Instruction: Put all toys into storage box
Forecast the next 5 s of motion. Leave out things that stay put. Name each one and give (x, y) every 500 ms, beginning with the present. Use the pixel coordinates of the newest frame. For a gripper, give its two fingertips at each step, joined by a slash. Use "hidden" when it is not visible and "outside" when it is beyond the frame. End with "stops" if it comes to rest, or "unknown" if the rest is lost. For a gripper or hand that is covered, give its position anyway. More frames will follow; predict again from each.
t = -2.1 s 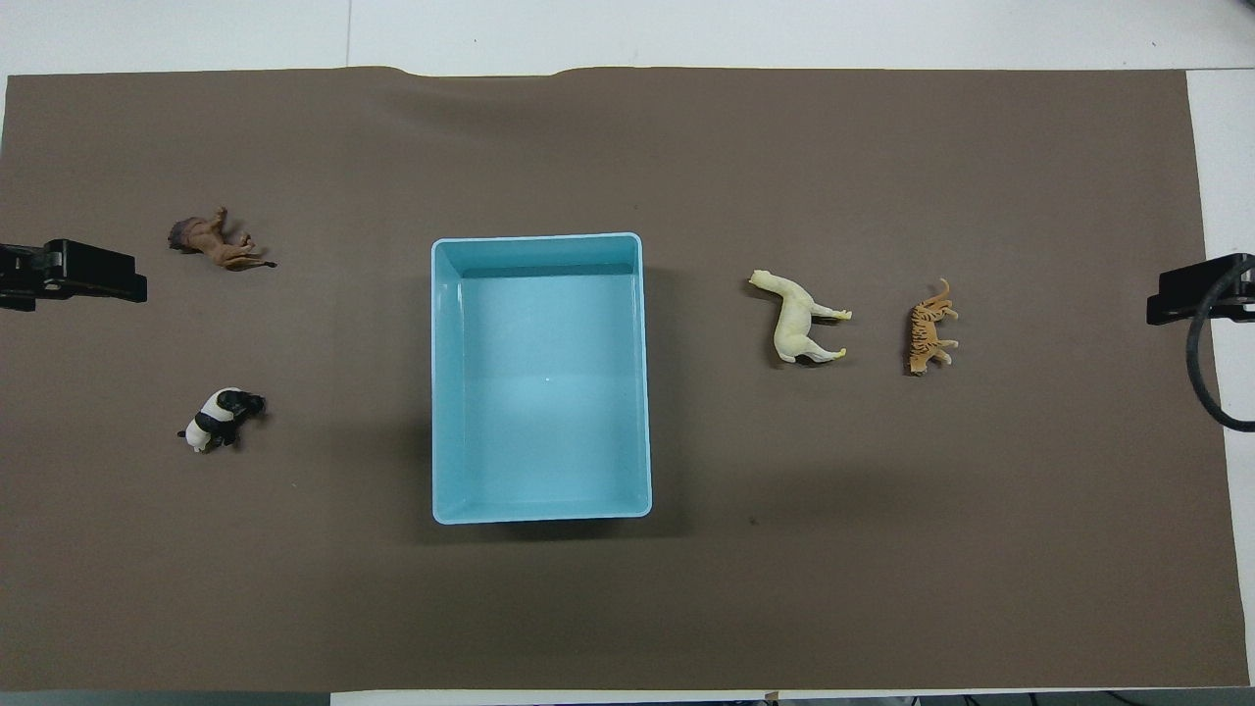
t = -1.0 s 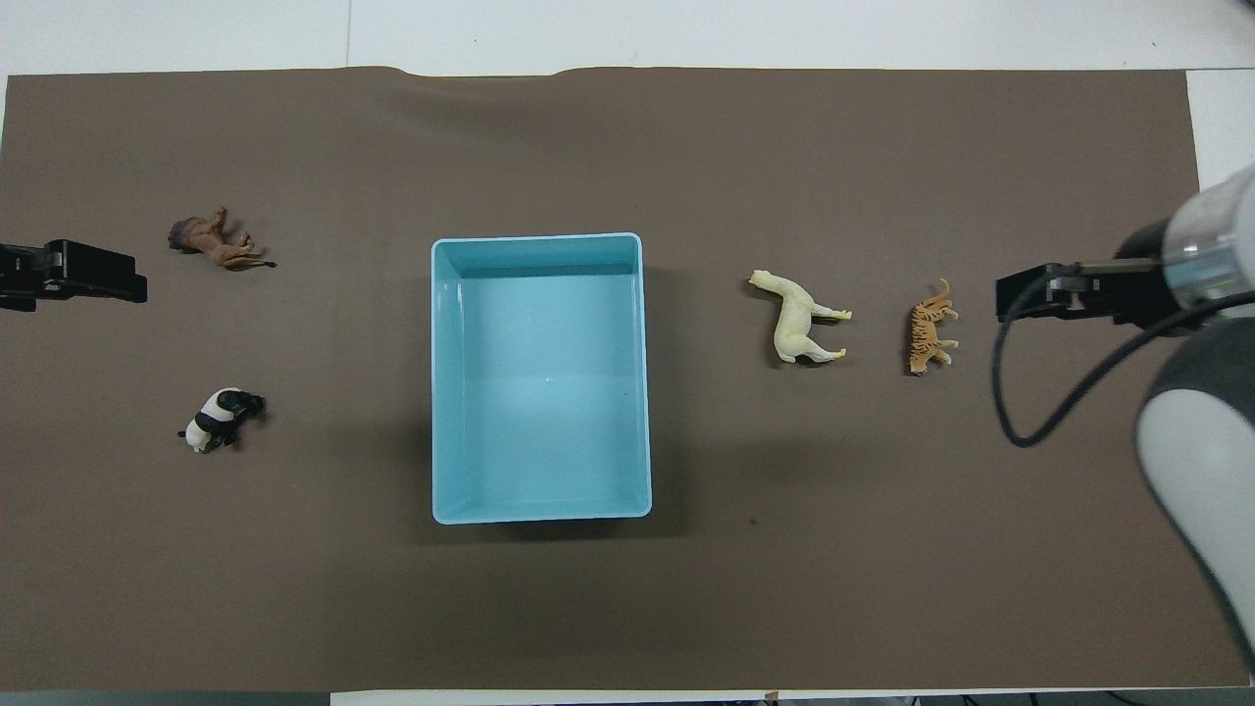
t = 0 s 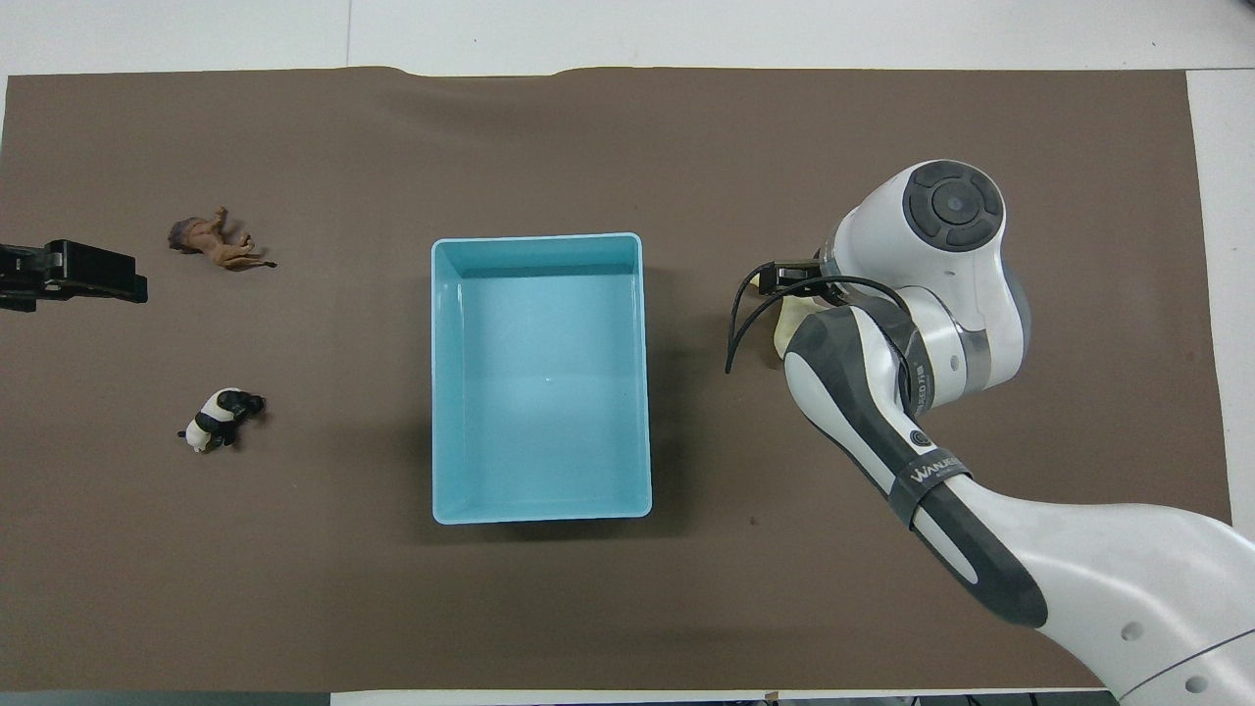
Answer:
cream toy llama: (794, 320) (794, 320) (793, 320) (782, 317) (677, 293) hidden hidden (531, 378) stops
black and white toy panda: (222, 418) (222, 418) (222, 418) (222, 418) (222, 418) (222, 418) (225, 421) (186, 370) (193, 352) (449, 386) (569, 404)
robot's left gripper: (135, 292)/(32, 303) (153, 311)/(54, 321) (177, 392)/(92, 391) (230, 413)/(159, 407) (259, 406)/(191, 398) (266, 415)/(200, 407) (249, 405)/(220, 402) (211, 345)/(179, 344) (450, 343)/(415, 350) (528, 357)/(474, 377) (263, 242)/(199, 296)
robot's right gripper: (850, 295)/(780, 292) (831, 319)/(763, 313) (813, 319)/(776, 313) (808, 319)/(779, 314) (731, 286)/(694, 281) (530, 392)/(495, 389) (569, 365)/(537, 360) (632, 338)/(554, 319) (842, 261)/(752, 239) (960, 254)/(882, 239) (966, 325)/(898, 307)

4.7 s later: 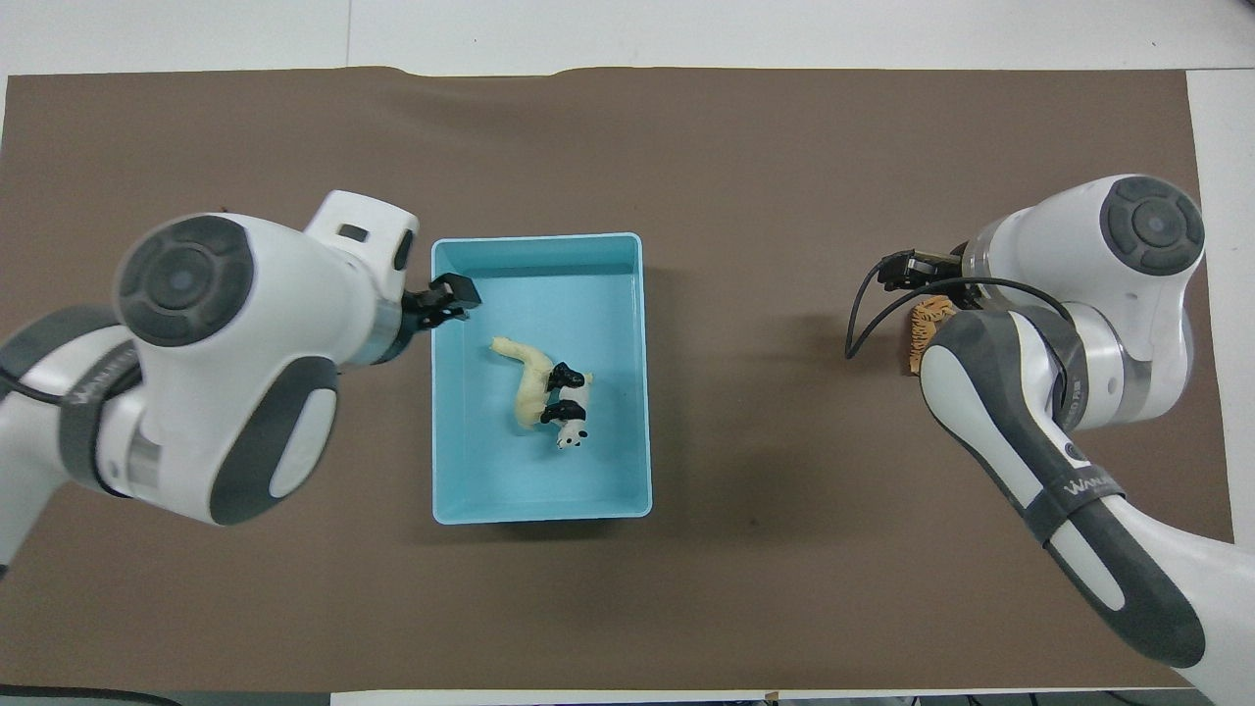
orange toy tiger: (929, 329) (929, 329) (929, 329) (925, 325) (903, 307) (831, 275) hidden hidden (516, 363) stops
brown toy lion: hidden (218, 241) (218, 241) (218, 241) (218, 242) (218, 243) (214, 246) (210, 239) (225, 227) (362, 274) (490, 372)
robot's left gripper: (470, 316)/(396, 354) (195, 220)/(142, 277) (182, 198)/(132, 247) (204, 209)/(165, 262) (231, 221)/(192, 273) (237, 235)/(200, 286) (226, 244)/(206, 271) (221, 243)/(208, 262) (212, 221)/(197, 240) (363, 243)/(346, 266) (528, 371)/(507, 392)
robot's right gripper: (965, 296)/(893, 279) (971, 330)/(904, 313) (959, 329)/(896, 313) (925, 323)/(901, 315) (927, 305)/(900, 298) (785, 290)/(753, 284) (593, 322)/(562, 315) (549, 351)/(512, 341) (605, 338)/(530, 313) (823, 240)/(728, 216) (1153, 183)/(1043, 177)

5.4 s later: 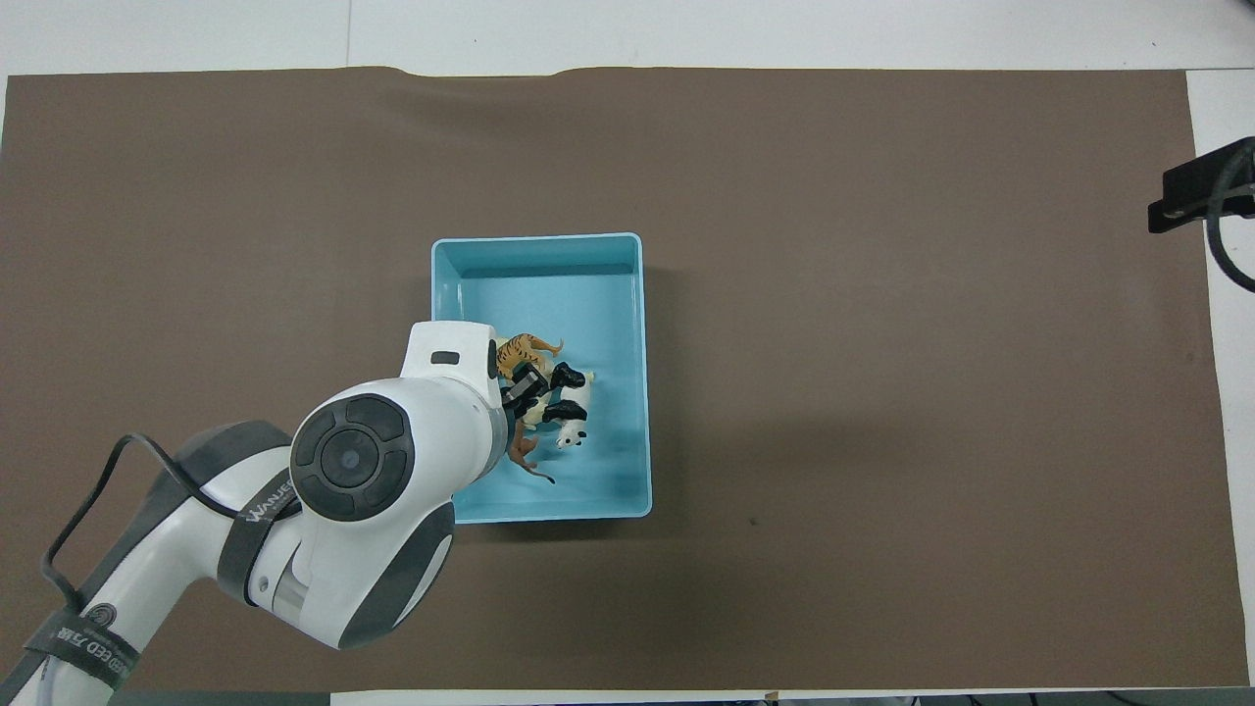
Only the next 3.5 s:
robot's left gripper: (528, 396)/(492, 430) (458, 325)/(395, 382) (249, 307)/(160, 340) (205, 298)/(109, 318) (214, 304)/(115, 313) (214, 306)/(115, 312) (215, 307)/(116, 308) (203, 302)/(104, 304)
robot's right gripper: outside/(1161, 219) outside/(1194, 314) outside/(1195, 300) outside/(1164, 318) outside/(1164, 330) stops

